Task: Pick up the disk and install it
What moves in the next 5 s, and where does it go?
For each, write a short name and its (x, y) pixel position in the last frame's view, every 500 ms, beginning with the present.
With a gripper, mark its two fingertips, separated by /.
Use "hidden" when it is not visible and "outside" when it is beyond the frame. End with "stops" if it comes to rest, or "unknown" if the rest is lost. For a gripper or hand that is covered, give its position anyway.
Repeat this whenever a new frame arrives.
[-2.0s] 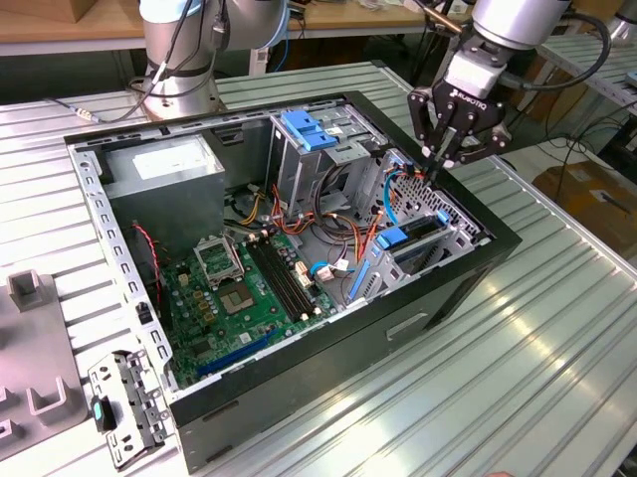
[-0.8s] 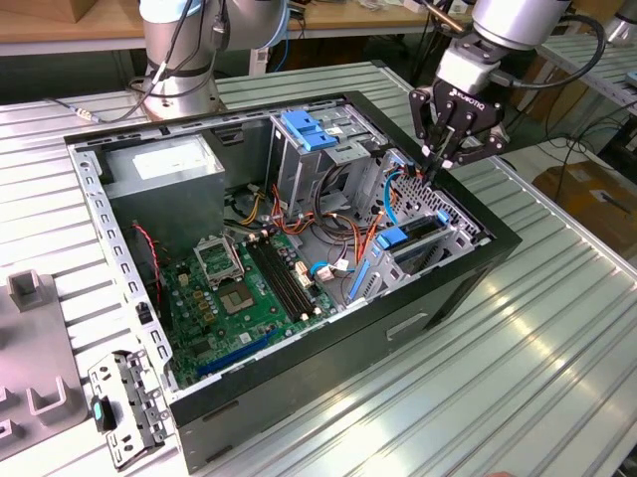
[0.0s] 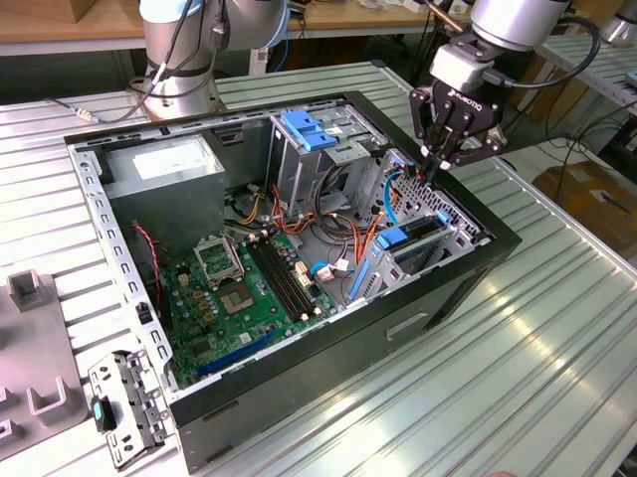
multicolored SATA power cable: (409, 176) (407, 177) (408, 180) (410, 184) (411, 186) stops
gripper: (427, 171)/(432, 174) (424, 173)/(428, 176) (425, 175)/(429, 178) (431, 181)/(435, 185) (433, 184)/(437, 188) stops

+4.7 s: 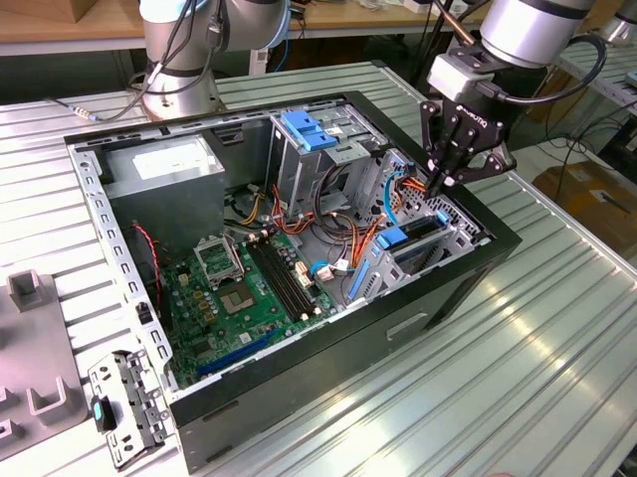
multicolored SATA power cable: (412, 187) (411, 191) (409, 195) (409, 197) (408, 199) stops
gripper: (434, 186)/(438, 190) (431, 192)/(435, 195) (430, 196)/(434, 200) (429, 200)/(433, 204) (430, 202)/(434, 206) (428, 203)/(432, 207) (428, 203)/(432, 207) (427, 204)/(431, 208) stops

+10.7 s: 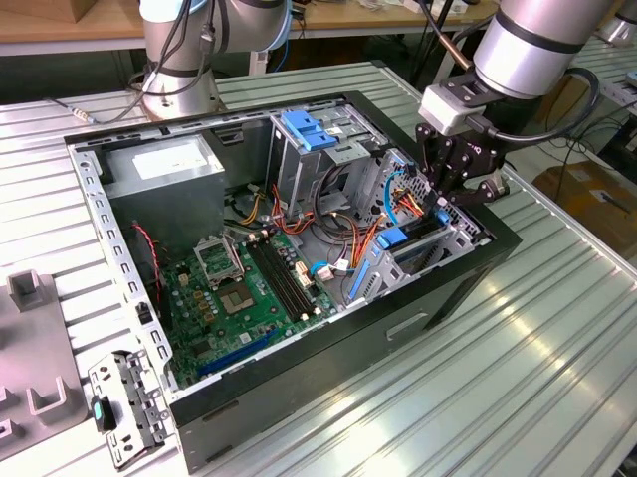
gripper: (431, 206)/(431, 207) (431, 206)/(431, 207) (430, 207)/(430, 207) (424, 210)/(424, 210) (424, 209)/(424, 210) (426, 205)/(427, 205) (431, 196)/(432, 196) (431, 192)/(432, 192) (427, 181)/(427, 181) (417, 169)/(417, 169) (409, 161)/(409, 161)

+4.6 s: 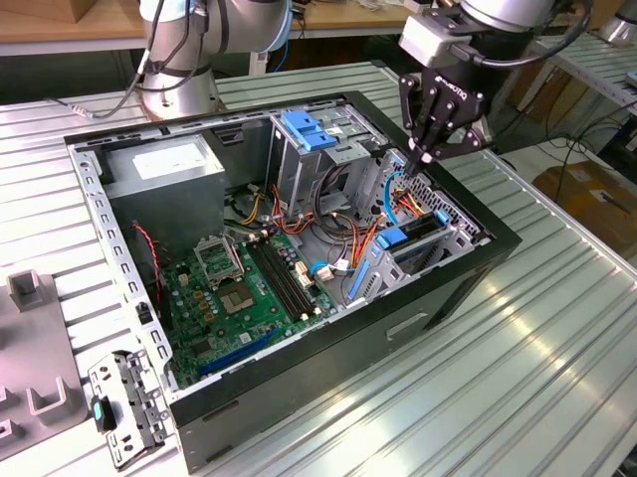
gripper: (415, 167)/(416, 168) (408, 160)/(408, 160) (410, 162)/(410, 162) (411, 166)/(412, 167) (409, 163)/(416, 169) (409, 158)/(417, 164) (406, 157)/(414, 163) (408, 164)/(416, 170) (410, 169)/(418, 175) (410, 176)/(418, 181) (411, 181)/(415, 183)

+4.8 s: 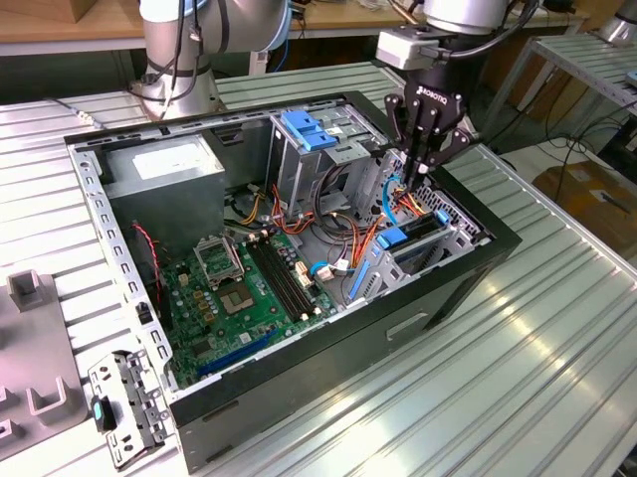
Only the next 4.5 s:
gripper: (411, 180)/(416, 184) (412, 182)/(416, 184) (418, 188)/(421, 190) (416, 190)/(419, 193) stops

